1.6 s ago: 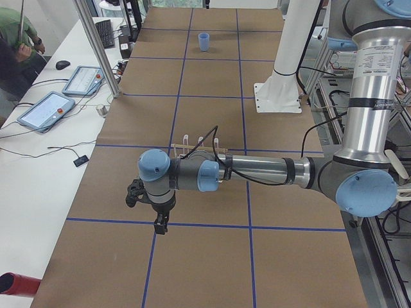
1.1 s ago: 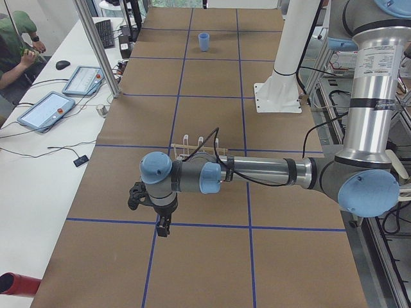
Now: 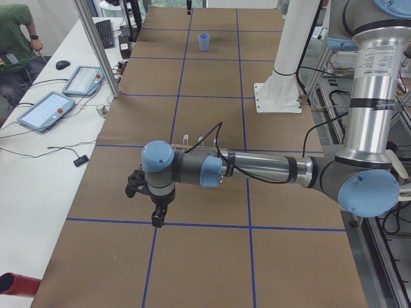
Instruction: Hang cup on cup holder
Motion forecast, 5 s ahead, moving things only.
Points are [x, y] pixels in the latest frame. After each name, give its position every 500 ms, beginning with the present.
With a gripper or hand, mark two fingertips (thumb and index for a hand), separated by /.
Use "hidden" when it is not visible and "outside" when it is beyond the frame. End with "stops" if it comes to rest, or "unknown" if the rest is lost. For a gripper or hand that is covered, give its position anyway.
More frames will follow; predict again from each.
light blue cup: [204, 42] [204, 42] [204, 42] [204, 42] [204, 43] [203, 43] [198, 38] [192, 33] [194, 29] [201, 25] [208, 22]
human hand on the left: [1, 60]/[3, 63] [23, 55]/[26, 58] [46, 51]/[49, 54] [59, 51]/[63, 54] [45, 66]/[49, 69] [32, 80]/[35, 84] [28, 86]/[32, 89] [25, 91]/[29, 94] [19, 78]/[23, 80] [12, 50]/[14, 53] [8, 29]/[9, 32]
human hand on the right: [33, 47]/[36, 51] outside outside outside outside outside outside [57, 50]/[60, 51] [45, 44]/[47, 46] [26, 34]/[25, 36] [10, 24]/[6, 28]
robot's left gripper: [161, 223]/[170, 201] [160, 221]/[168, 199] [160, 220]/[168, 198] [159, 220]/[168, 198] [160, 219]/[168, 197] [160, 219]/[168, 197] [154, 206]/[163, 185] [149, 153]/[157, 133] [162, 114]/[166, 93] [173, 87]/[178, 67] [186, 59]/[187, 38]
robot's right gripper: [189, 15]/[189, 9] [194, 24]/[191, 20] [200, 32]/[197, 28] [202, 36]/[199, 32] [203, 38]/[201, 36] [203, 38]/[202, 38] [200, 35]/[200, 35] [192, 31]/[192, 31] [194, 26]/[194, 27] [203, 27]/[203, 28] [208, 25]/[208, 25]

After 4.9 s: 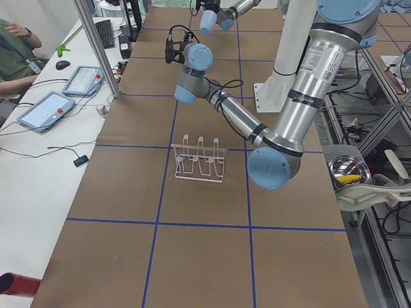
light blue cup: [207, 22] [210, 19] [214, 16] [216, 14] stops
human hand on the left: [6, 26]/[7, 29] [21, 52]/[23, 55] [35, 77]/[38, 79] stops
robot's left gripper: [184, 61]/[186, 40] [194, 50]/[192, 30] [203, 42]/[200, 23] [212, 36]/[208, 18] [216, 31]/[212, 13] [219, 31]/[214, 13] [221, 30]/[216, 12] [221, 30]/[216, 12] [222, 28]/[217, 12] [223, 24]/[220, 11] [224, 23]/[221, 11]
robot's right gripper: [208, 25]/[208, 26] [210, 22]/[210, 23] [213, 20]/[213, 21] [217, 19]/[217, 20] [218, 20]/[218, 21] [218, 20]/[218, 21] [218, 20]/[218, 21] [218, 20]/[218, 21] [219, 21]/[219, 22] [221, 12]/[219, 24] [222, 7]/[219, 25]

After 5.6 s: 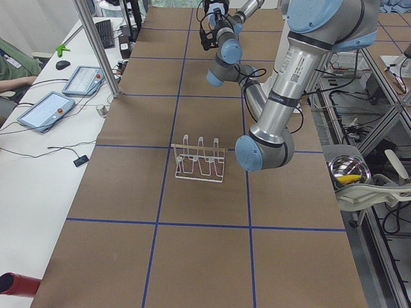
light blue cup: [215, 15] [203, 30] [192, 46] [183, 65] [174, 84] [175, 102] [177, 114] [179, 121] [180, 125] [180, 129] [182, 134]
robot's left gripper: [218, 25]/[216, 12] [207, 36]/[205, 23] [196, 50]/[194, 36] [185, 65]/[185, 52] [177, 82]/[178, 71] [175, 99]/[177, 90] [178, 112]/[180, 103] [179, 117]/[181, 108] [180, 121]/[182, 112] [181, 126]/[183, 117] [179, 132]/[181, 123]
robot's right gripper: [220, 10]/[217, 27] [204, 9]/[202, 23] [182, 7]/[180, 14] [171, 6]/[171, 6] [177, 8]/[176, 3] [191, 13]/[189, 7] [195, 13]/[194, 7] stops

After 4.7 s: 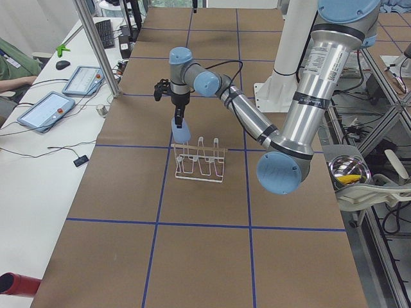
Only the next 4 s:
light blue cup: [180, 130] [183, 135] [186, 141] [187, 143] hidden hidden hidden hidden [187, 143]
robot's left gripper: [180, 128]/[182, 119] [180, 134]/[182, 125] [182, 139]/[186, 126] [179, 136]/[184, 122] [171, 166]/[178, 150] [169, 198]/[174, 179] [178, 220]/[181, 199] [185, 222]/[186, 200] [185, 224]/[186, 201]
robot's right gripper: [195, 13]/[194, 7] [195, 13]/[194, 7] [195, 13]/[194, 7] [196, 14]/[195, 8] [199, 12]/[199, 6] [203, 8]/[204, 3] [206, 7]/[207, 2] stops

